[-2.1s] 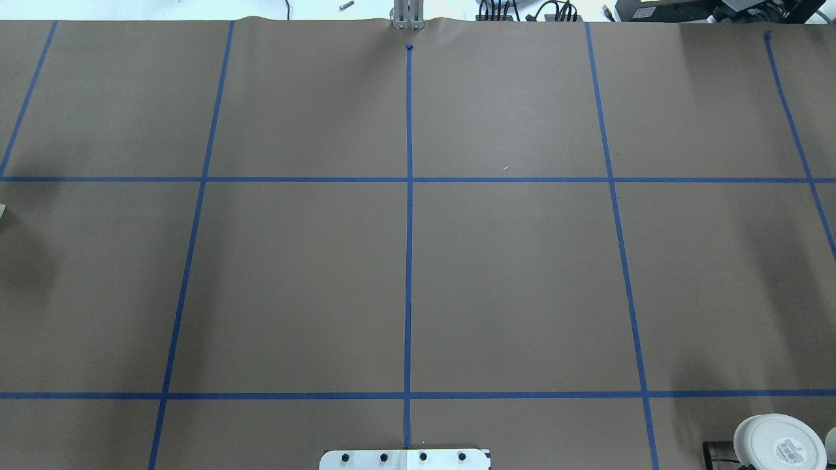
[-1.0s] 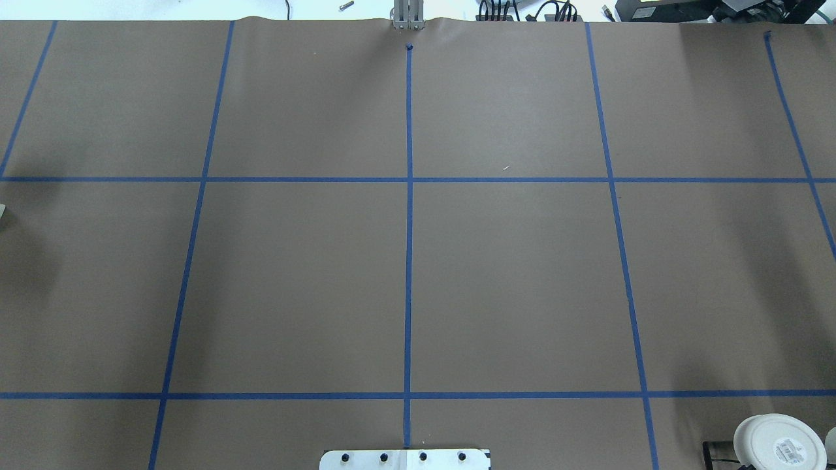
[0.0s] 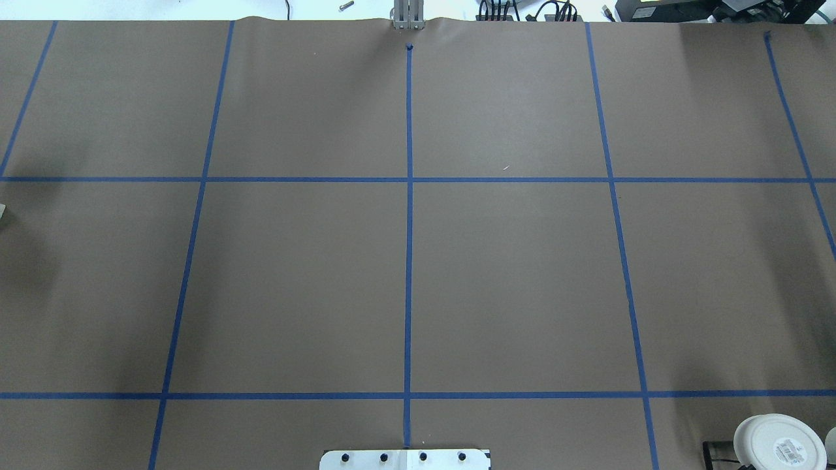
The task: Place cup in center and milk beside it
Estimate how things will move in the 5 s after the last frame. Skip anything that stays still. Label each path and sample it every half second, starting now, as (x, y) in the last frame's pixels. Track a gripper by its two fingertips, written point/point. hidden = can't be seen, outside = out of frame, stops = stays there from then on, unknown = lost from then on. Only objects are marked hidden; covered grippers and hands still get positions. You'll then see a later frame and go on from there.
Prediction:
white mug: hidden hidden hidden hidden (824, 218) (683, 217) (541, 216) (452, 229) (404, 254) (402, 260) (406, 265)
robot's right gripper: outside outside outside outside (823, 188)/(825, 187) (665, 151)/(666, 150) (502, 178)/(504, 178) (409, 238)/(411, 238) (374, 259)/(377, 258) (380, 264)/(382, 264) (379, 267)/(387, 266)

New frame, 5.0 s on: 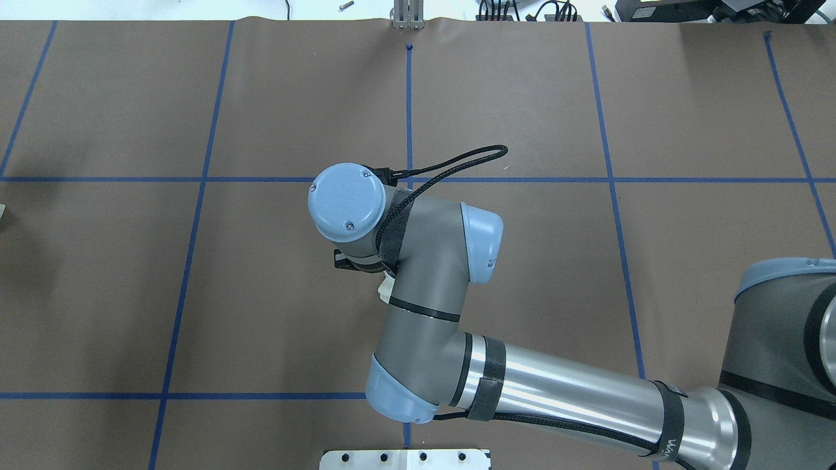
robot's right gripper: (379, 267)/(386, 266) (349, 245)/(389, 241) (374, 157)/(432, 154) (559, 91)/(611, 77) (762, 112)/(809, 98) outside outside stops

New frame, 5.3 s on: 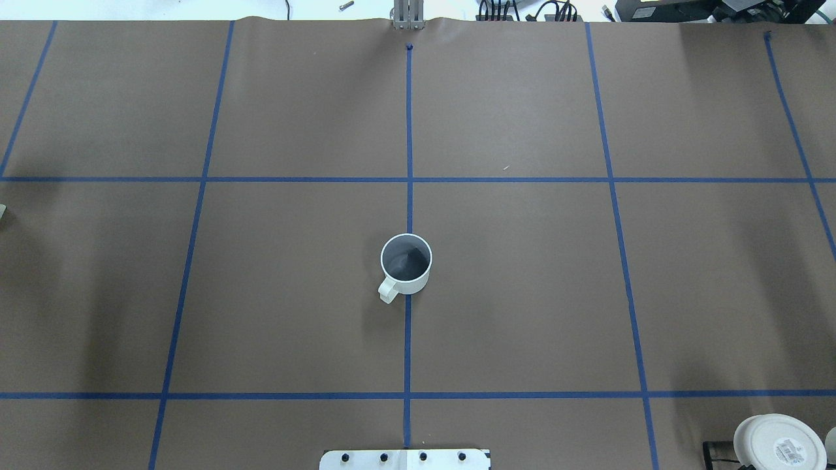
blue and white milk carton: (1, 210) (2, 209) (28, 201) (95, 193) (181, 198) (299, 229) (331, 240) (346, 245) stops
robot's left gripper: outside outside outside (56, 181)/(78, 176) (184, 192)/(211, 185) (285, 214)/(316, 209) (321, 230)/(351, 226) (334, 236)/(364, 233) (328, 235)/(371, 232) (308, 217)/(369, 211) (196, 169)/(256, 179)

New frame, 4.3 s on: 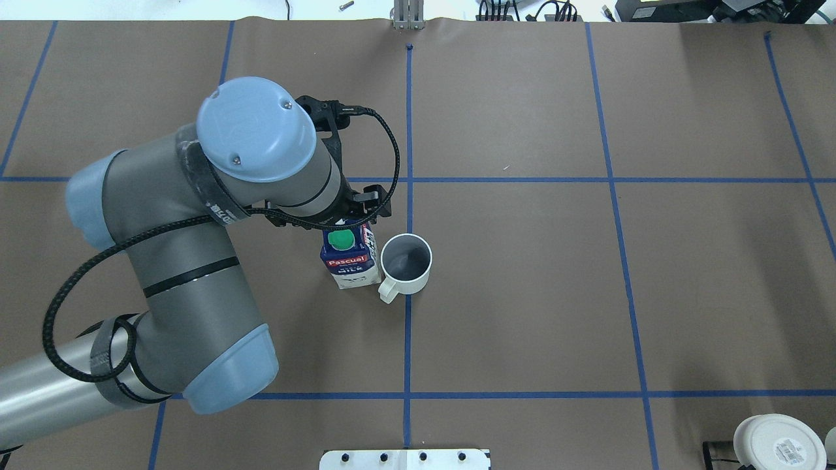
robot's left gripper: (317, 226)/(377, 222) (242, 186)/(303, 190) (59, 130)/(116, 149) outside outside outside outside outside stops

